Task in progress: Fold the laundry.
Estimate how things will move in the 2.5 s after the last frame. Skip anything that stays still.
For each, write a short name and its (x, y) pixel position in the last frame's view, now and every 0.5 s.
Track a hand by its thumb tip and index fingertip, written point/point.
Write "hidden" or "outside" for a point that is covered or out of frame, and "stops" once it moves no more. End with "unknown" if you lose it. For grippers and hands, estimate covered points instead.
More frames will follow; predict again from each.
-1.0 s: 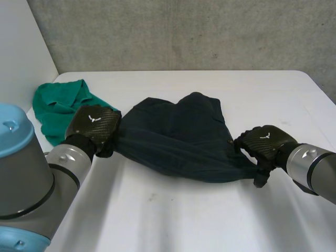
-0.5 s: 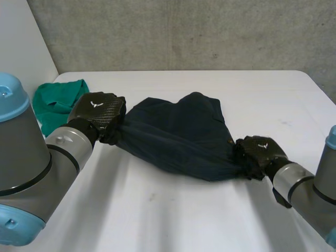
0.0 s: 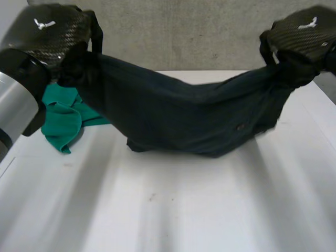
dark shorts: (181, 110) (186, 93) (173, 62) (182, 143) (191, 162) (193, 139)
left gloved robot hand: (93, 66)/(98, 56) (113, 36)/(113, 25) outside (126, 167)/(129, 157) (140, 154)/(144, 145) (150, 95)/(151, 87)
right gloved robot hand: (281, 73)/(274, 65) (244, 48)/(240, 38) outside (245, 167)/(236, 158) (252, 168)/(245, 159) (237, 115)/(235, 109)

